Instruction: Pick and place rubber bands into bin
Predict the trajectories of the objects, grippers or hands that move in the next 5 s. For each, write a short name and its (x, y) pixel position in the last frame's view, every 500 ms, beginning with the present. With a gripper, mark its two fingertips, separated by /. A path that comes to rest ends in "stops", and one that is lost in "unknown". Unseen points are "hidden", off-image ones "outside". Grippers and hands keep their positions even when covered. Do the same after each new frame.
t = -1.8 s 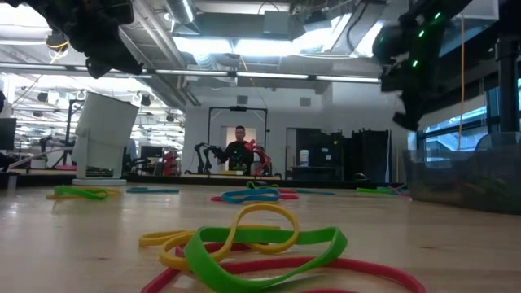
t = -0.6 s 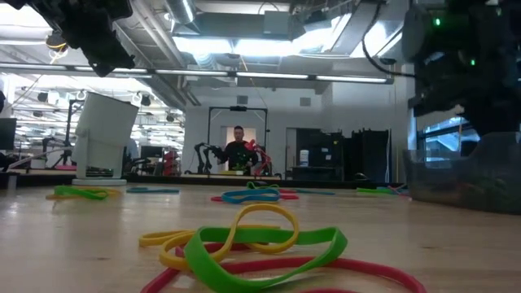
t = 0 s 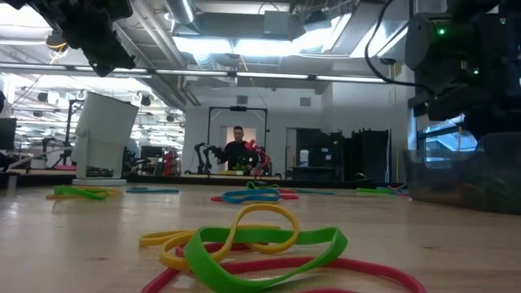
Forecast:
blue rubber band: (251, 196) (251, 196) (251, 196) (251, 196) (251, 196) (251, 196) (251, 196) (253, 196) (285, 101) (392, 67) (438, 117)
robot's left gripper: (132, 67)/(132, 67) (134, 69)/(134, 68) (137, 71)/(137, 71) (151, 67)/(151, 67) (204, 80)/(204, 79) (227, 140)/(226, 139) (232, 200)/(228, 202) (229, 205)/(228, 206) (274, 101)/(274, 101) (371, 72)/(371, 72) (475, 110)/(475, 110)
robot's right gripper: (502, 174)/(511, 173) (447, 119)/(454, 122) (440, 106)/(440, 107) (413, 94)/(413, 95) (409, 95)/(408, 96) (408, 95)/(408, 96) (408, 96)/(408, 96) (408, 96)/(408, 96) (416, 99)/(416, 99) (396, 58)/(396, 58) (396, 43)/(396, 43)

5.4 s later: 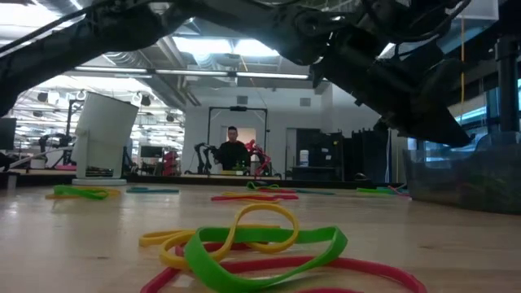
blue rubber band: (472, 155) (478, 175) hidden hidden hidden hidden hidden hidden hidden hidden hidden
yellow rubber band: (220, 238) (220, 238) (220, 238) (220, 238) (220, 238) (220, 238) (220, 238) (220, 238) (221, 238) (242, 136) (290, 111)
wide green rubber band: (263, 257) (263, 257) (263, 257) (263, 257) (263, 257) (263, 257) (263, 257) (263, 256) (264, 255) (240, 199) (209, 214)
robot's left gripper: (466, 142)/(469, 141) (453, 135)/(462, 132) (403, 92)/(403, 92) (323, 129)/(323, 129) (202, 86)/(202, 86) (115, 58)/(115, 58) (99, 54)/(99, 54) stops
robot's right gripper: (400, 41)/(400, 41) (403, 43)/(403, 43) (436, 59)/(436, 59) (441, 73)/(441, 73) (372, 60)/(372, 60) (303, 90)/(303, 93) (256, 134)/(263, 148) (265, 219)/(270, 219) (260, 220)/(261, 220) outside outside

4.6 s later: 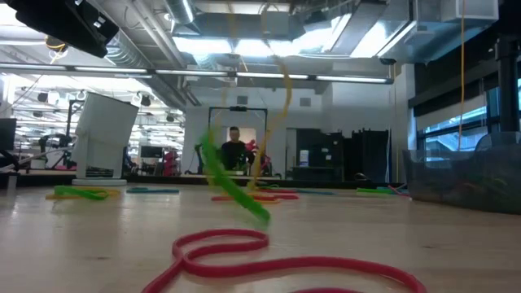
yellow rubber band: (251, 104) (304, 114) (345, 23) (419, 93) (444, 149) (448, 161) (469, 133) (478, 132) (476, 158) (476, 174) (477, 179)
wide green rubber band: (231, 181) (201, 226) stops
robot's left gripper: (102, 55)/(102, 55) (101, 55)/(101, 55) (106, 56)/(106, 56) (117, 51)/(117, 51) (143, 44)/(143, 44) stops
robot's right gripper: outside outside outside (431, 45)/(431, 45) (486, 147)/(486, 147) (489, 154)/(489, 154) (497, 107)/(497, 107) (481, 96)/(481, 96) (457, 148)/(457, 148) (469, 159)/(475, 161) (465, 134)/(471, 140)

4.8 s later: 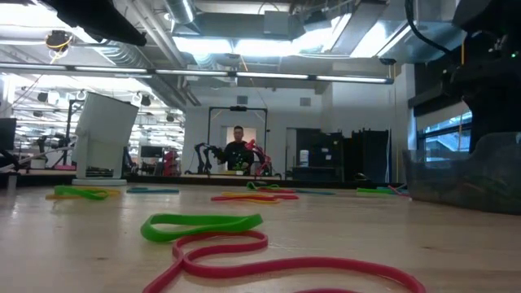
thin green rubber band: (262, 186) (262, 186) (262, 186) (262, 186) (262, 186) (262, 186) (262, 186) (274, 173) (335, 125) (396, 78) (423, 107)
robot's left gripper: (145, 44)/(145, 44) (153, 39)/(153, 39) (193, 50)/(193, 50) (233, 79)/(233, 79) (253, 126)/(253, 126) (253, 165)/(253, 167) (249, 192)/(249, 194) (256, 166)/(256, 166) (313, 126)/(313, 127) (391, 76)/(391, 76) (459, 93)/(459, 93)
robot's right gripper: (476, 156)/(483, 160) (453, 91)/(455, 100) (423, 76)/(426, 84) (416, 81)/(422, 89) (408, 91)/(416, 98) (409, 95)/(417, 101) (409, 95)/(417, 101) (410, 95)/(418, 101) (407, 65)/(413, 71) (442, 37)/(442, 38) (452, 22)/(452, 22)

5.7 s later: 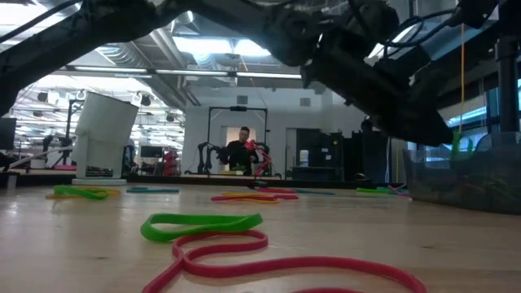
thin green rubber band: (460, 147) (429, 138) (428, 133) (437, 168) hidden hidden hidden hidden hidden hidden hidden
robot's left gripper: (441, 143)/(456, 141) (412, 122)/(423, 126) (421, 115)/(428, 123) (429, 121)/(438, 126) (424, 127)/(431, 127) (381, 113)/(381, 113) (289, 117)/(289, 117) (184, 68)/(184, 67) (135, 34)/(135, 34) (129, 30)/(129, 30) (127, 32)/(127, 32)
robot's right gripper: (456, 24)/(455, 24) (455, 24)/(455, 24) (456, 24)/(456, 25) (459, 26)/(459, 27) (459, 26)/(459, 27) (450, 25)/(450, 25) (398, 36)/(398, 36) (339, 86)/(345, 90) (371, 136)/(384, 135) (388, 167)/(396, 165) (400, 183)/(405, 181)

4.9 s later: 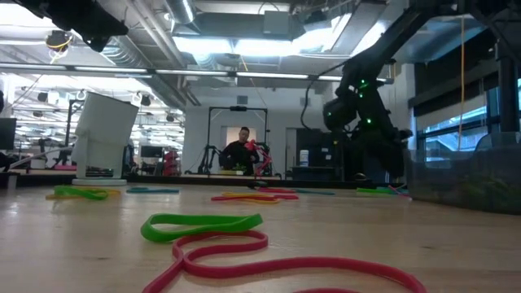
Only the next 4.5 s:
red rubber band: (401, 190) (401, 190) (403, 190) (407, 157) (419, 110) (447, 88) (472, 105) (474, 164) (475, 176) (475, 179)
robot's right gripper: (397, 181)/(403, 179) (425, 192)/(429, 190) (432, 190)/(432, 190) (416, 141)/(416, 141) (414, 79)/(414, 79) (441, 53)/(441, 53) (469, 89)/(469, 89) (502, 172)/(503, 172) (489, 156)/(501, 158) (478, 125)/(490, 129)

